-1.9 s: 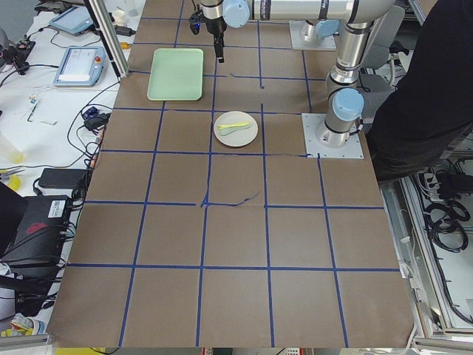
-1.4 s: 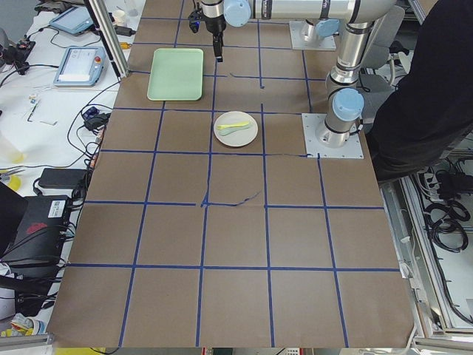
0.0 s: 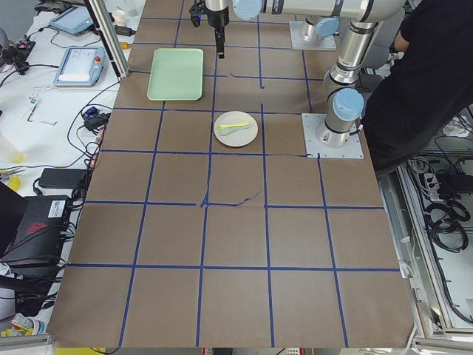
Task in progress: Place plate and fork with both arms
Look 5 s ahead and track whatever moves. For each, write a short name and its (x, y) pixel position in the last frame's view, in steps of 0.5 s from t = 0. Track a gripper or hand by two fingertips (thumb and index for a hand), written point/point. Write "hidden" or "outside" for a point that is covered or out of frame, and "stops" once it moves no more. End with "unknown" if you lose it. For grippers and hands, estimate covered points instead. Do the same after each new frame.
white round plate: (236, 129) (236, 129) (236, 129) (236, 129) (236, 129) (236, 129) (236, 129) (232, 127) (218, 116) (197, 92) (190, 82)
yellow plastic fork: (234, 125) (234, 125) (234, 125) (234, 125) (234, 125) (234, 125) (234, 125) (230, 124) (216, 114) (197, 92) hidden
pale green spoon: (235, 130) (235, 130) (235, 130) (235, 130) (235, 130) (235, 130) (235, 130) (231, 128) (224, 125) hidden hidden
human hand: outside (435, 126)/(439, 129) (433, 125)/(436, 128) (430, 123)/(433, 127) (433, 120)/(436, 124) (441, 104)/(444, 106) (451, 62)/(459, 57) (458, 37)/(469, 29) (461, 42)/(471, 34) (467, 41)/(472, 35) outside
robot's left gripper: (221, 58)/(221, 43) (221, 64)/(220, 49) (222, 70)/(220, 55) (223, 109)/(219, 92) (235, 143)/(230, 127) (244, 148)/(240, 136) (245, 149)/(242, 142) (238, 146)/(237, 144) (219, 131)/(219, 130) (196, 102)/(196, 101) (178, 86)/(178, 85)

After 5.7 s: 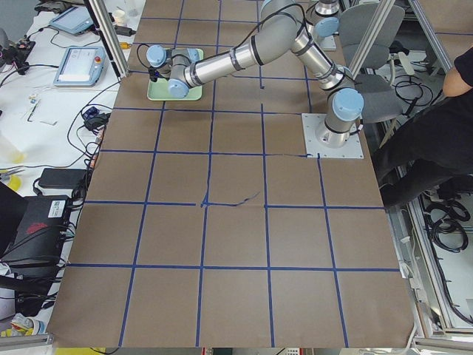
robot's left gripper: (180, 85)/(180, 84) (175, 84)/(176, 77) (172, 93)/(175, 77) (179, 109)/(183, 92) (185, 113)/(188, 96) stops
robot's right gripper: outside (213, 2)/outside (193, 24)/(195, 14) (180, 47)/(183, 39) (176, 60)/(179, 53) (178, 65)/(180, 59) stops

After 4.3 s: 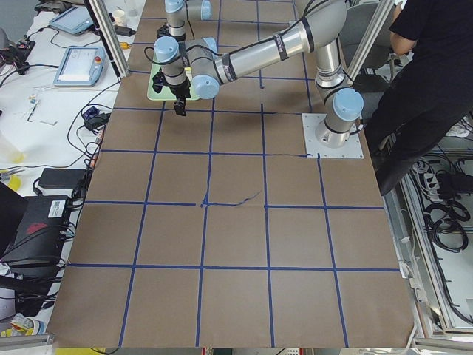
yellow plastic fork: (180, 68) hidden hidden hidden hidden hidden hidden hidden hidden (182, 54) (182, 54)
robot's left gripper: (184, 116)/(188, 99) (184, 116)/(188, 99) (185, 117)/(189, 100) (185, 118)/(189, 102) (185, 118)/(189, 102) (184, 118)/(188, 102) (185, 117)/(189, 101) (184, 116)/(188, 99) (185, 106)/(189, 90) (204, 85)/(206, 70) (215, 75)/(215, 61)
robot's right gripper: (178, 67)/(181, 60) (179, 67)/(182, 61) (180, 69)/(182, 63) (181, 67)/(181, 65) (179, 61)/(179, 59) (179, 44)/(179, 42) (181, 51)/(181, 49) (181, 53)/(181, 49) (186, 39)/(187, 29) (210, 15)/(211, 4) (223, 2)/outside

